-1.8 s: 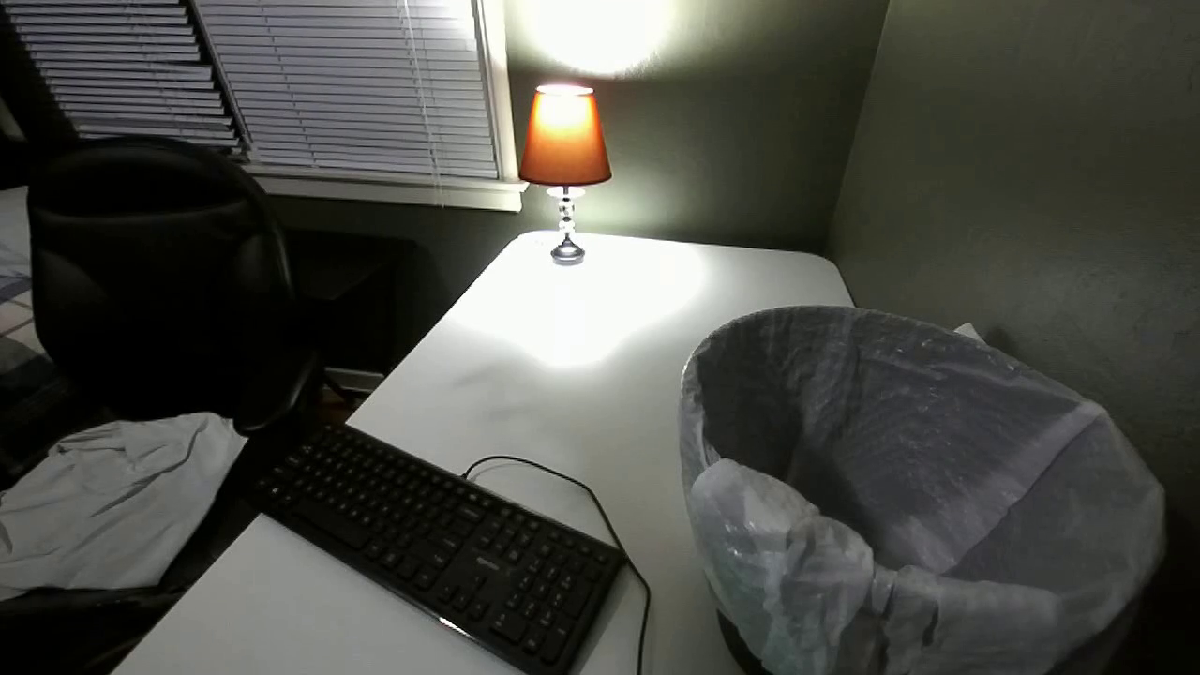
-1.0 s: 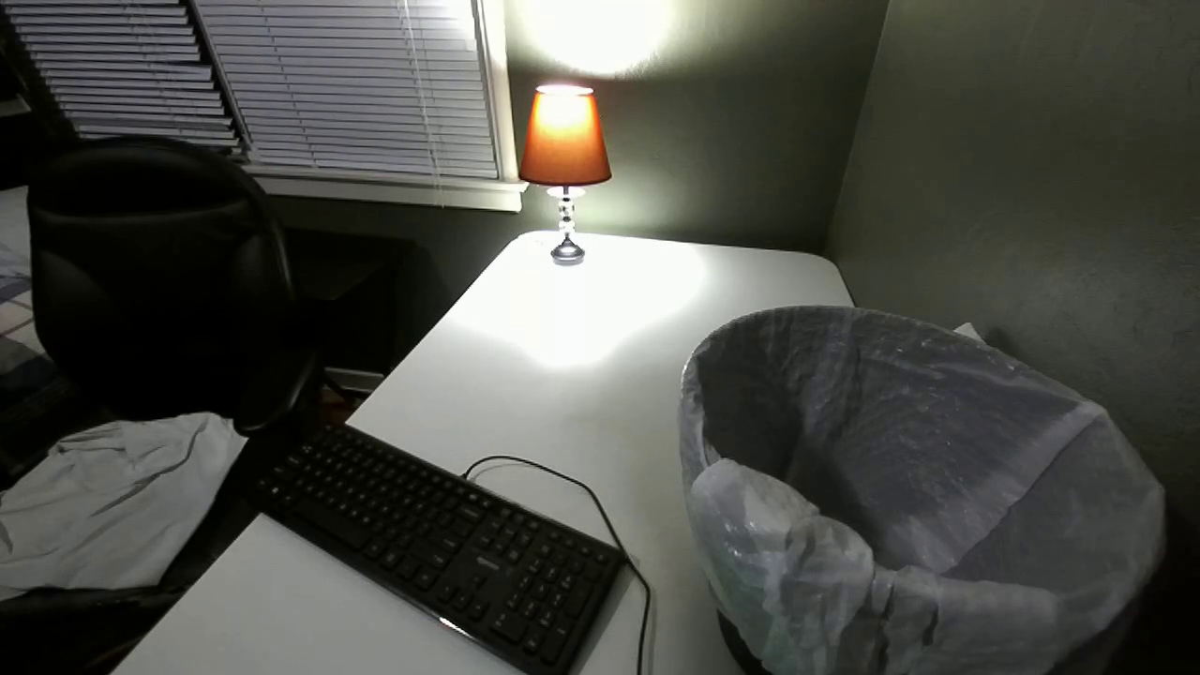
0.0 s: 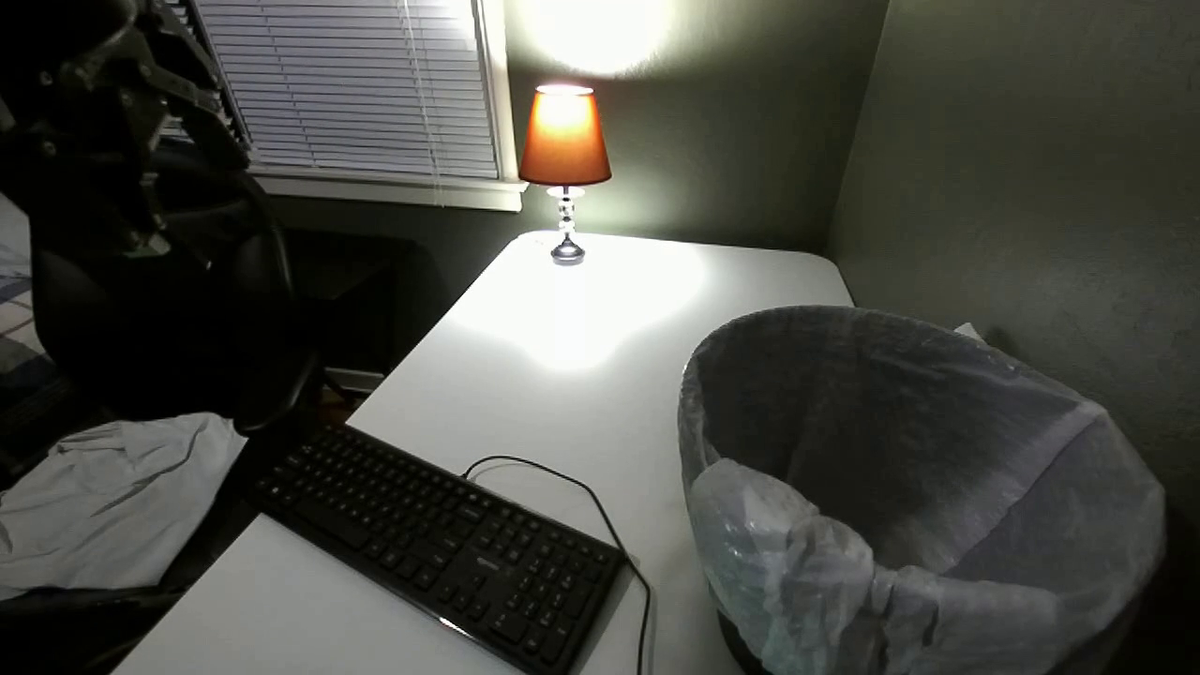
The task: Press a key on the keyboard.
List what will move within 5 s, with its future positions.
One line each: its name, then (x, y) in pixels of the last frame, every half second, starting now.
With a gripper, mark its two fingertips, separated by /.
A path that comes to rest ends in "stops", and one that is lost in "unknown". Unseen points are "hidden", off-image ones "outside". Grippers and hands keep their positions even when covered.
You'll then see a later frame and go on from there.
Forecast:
gripper: (199, 271)/(238, 177) (218, 308)/(275, 207) (301, 340)/(361, 237) (406, 447)/(471, 355) (502, 478)/(526, 444) (520, 519)/(521, 518) (530, 537)/(531, 537) (538, 556)/(538, 556) (559, 572)/(560, 571) (569, 580)/(570, 579) (577, 588)/(578, 588)

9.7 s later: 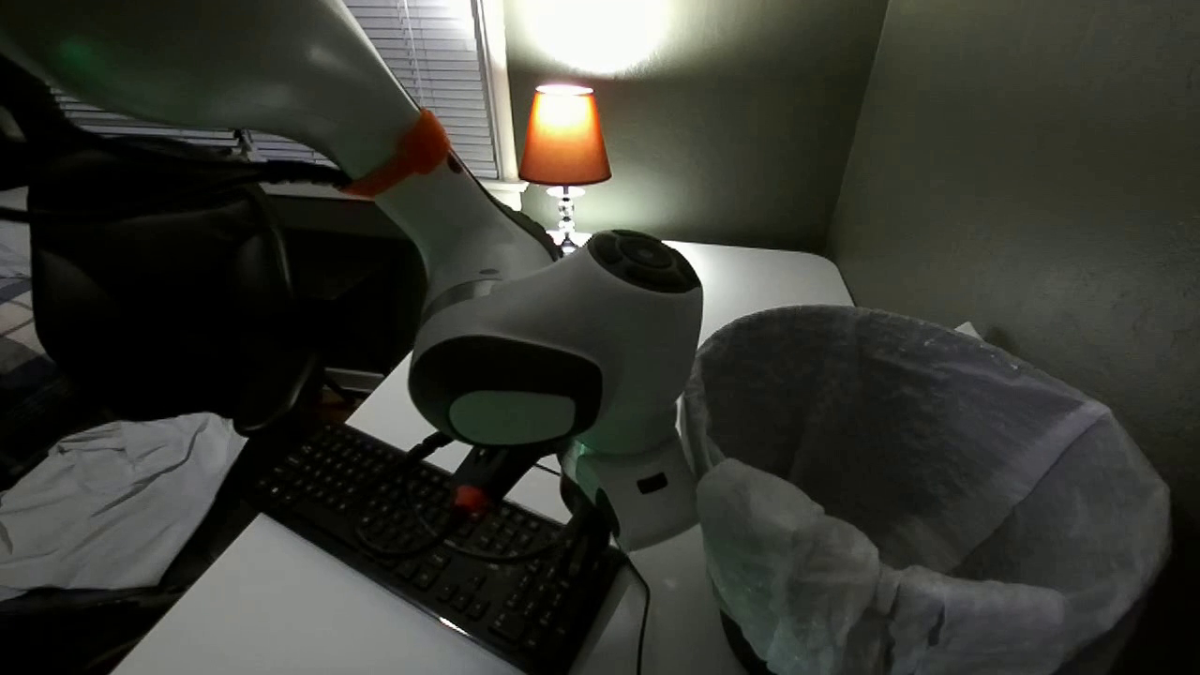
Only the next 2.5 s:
gripper: (589, 565)/(589, 564) (582, 548)/(585, 540) (567, 568)/(586, 511) (570, 603)/(596, 515) stops

